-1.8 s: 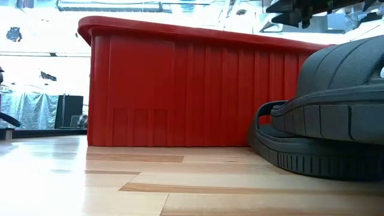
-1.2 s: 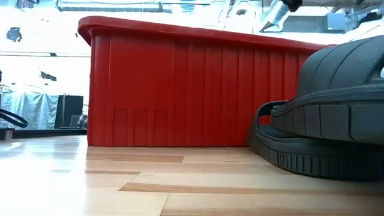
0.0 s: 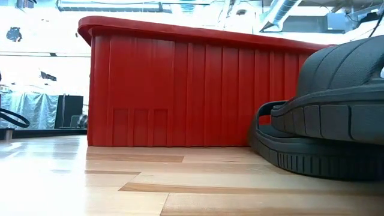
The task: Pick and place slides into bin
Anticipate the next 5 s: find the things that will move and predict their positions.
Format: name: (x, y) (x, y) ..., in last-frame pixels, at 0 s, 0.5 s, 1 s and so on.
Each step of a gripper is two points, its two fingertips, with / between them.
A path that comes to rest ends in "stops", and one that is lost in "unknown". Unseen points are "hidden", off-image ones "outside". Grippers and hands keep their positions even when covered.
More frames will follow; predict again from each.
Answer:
black slide sandal: (343, 92) (343, 92) (343, 92) (343, 92) (343, 92) (343, 92) (343, 92) (343, 92) (345, 94) (351, 89) (339, 43)
black slide sandal: (317, 145) (317, 145) (317, 145) (317, 145) (317, 145) (317, 145) (317, 145) (317, 145) (317, 145) (320, 142) (325, 136)
right gripper: outside outside outside outside outside outside outside outside (373, 70)/(364, 69) (357, 56)/(351, 54) (343, 13)/(337, 12)

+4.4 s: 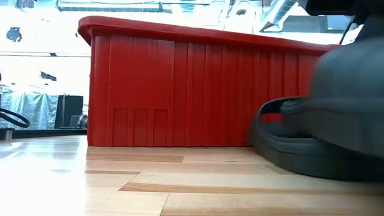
black slide sandal: (352, 99) (347, 49) (310, 17) hidden hidden (89, 1) hidden hidden hidden hidden hidden
black slide sandal: (319, 144) (325, 136) stops
right gripper: (360, 67)/(354, 65) (343, 13)/(337, 12) outside outside outside outside outside outside outside outside outside

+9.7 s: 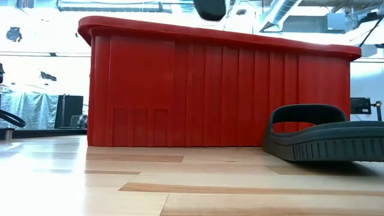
black slide sandal: (210, 4) (209, 8) (209, 11) (208, 12) (206, 12) (205, 13) (203, 15) (205, 16) (214, 17) (229, 24) (248, 35)

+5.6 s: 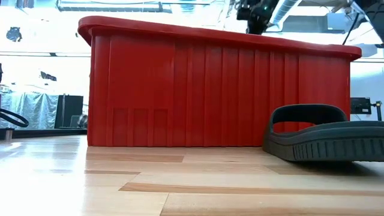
right gripper: (248, 49)/(252, 51) (254, 59)/(258, 61) (259, 69)/(264, 70) (260, 78)/(264, 79) (257, 81)/(261, 82) (256, 86)/(261, 87) (255, 87)/(260, 88) (255, 87)/(260, 88) (254, 87)/(261, 88) (252, 86)/(261, 88) (251, 85)/(261, 87)

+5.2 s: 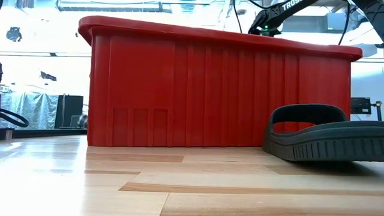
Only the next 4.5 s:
right gripper: (250, 85)/(262, 87) (248, 61)/(262, 65) outside outside outside (346, 52)/(329, 50) (312, 78)/(301, 69) (300, 80)/(291, 69) (310, 82)/(300, 71) (307, 91)/(295, 82)

